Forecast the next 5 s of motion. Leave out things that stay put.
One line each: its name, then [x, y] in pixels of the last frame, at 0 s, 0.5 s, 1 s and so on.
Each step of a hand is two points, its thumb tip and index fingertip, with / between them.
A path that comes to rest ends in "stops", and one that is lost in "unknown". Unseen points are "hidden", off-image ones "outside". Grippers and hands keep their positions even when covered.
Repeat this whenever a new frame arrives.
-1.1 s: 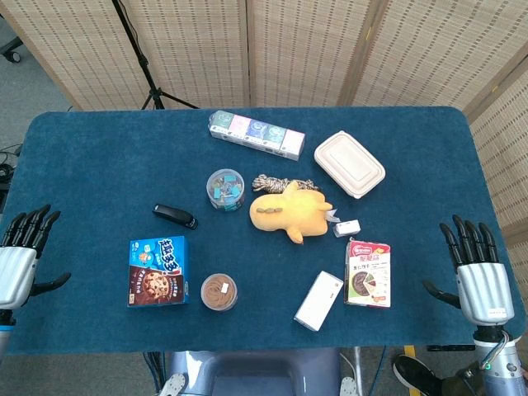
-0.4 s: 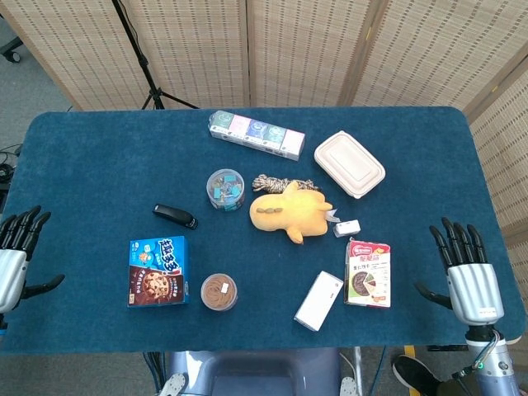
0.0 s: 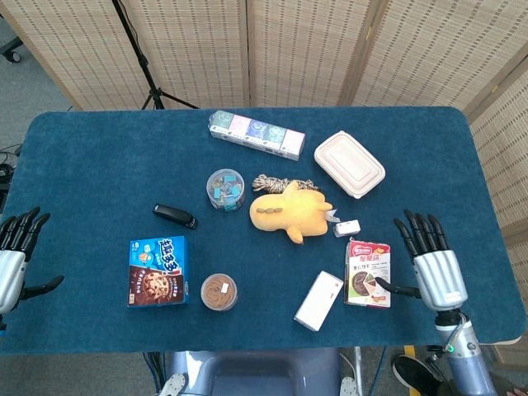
left robot hand: [63, 277]/[49, 215] [55, 276]/[37, 212] [52, 276]/[34, 212] [51, 276]/[33, 211] [52, 276]/[33, 211] [52, 276]/[34, 211] [50, 275]/[31, 211] [47, 275]/[26, 210] [48, 275]/[28, 210] stops
right robot hand: [376, 279]/[394, 219] [301, 262]/[313, 200] [266, 250]/[275, 194] [262, 240]/[271, 188] [274, 234]/[286, 184] [287, 234]/[304, 185] [276, 244]/[289, 189] [259, 246]/[271, 194] [277, 240]/[290, 189] [296, 239]/[313, 189] [296, 239]/[315, 190]

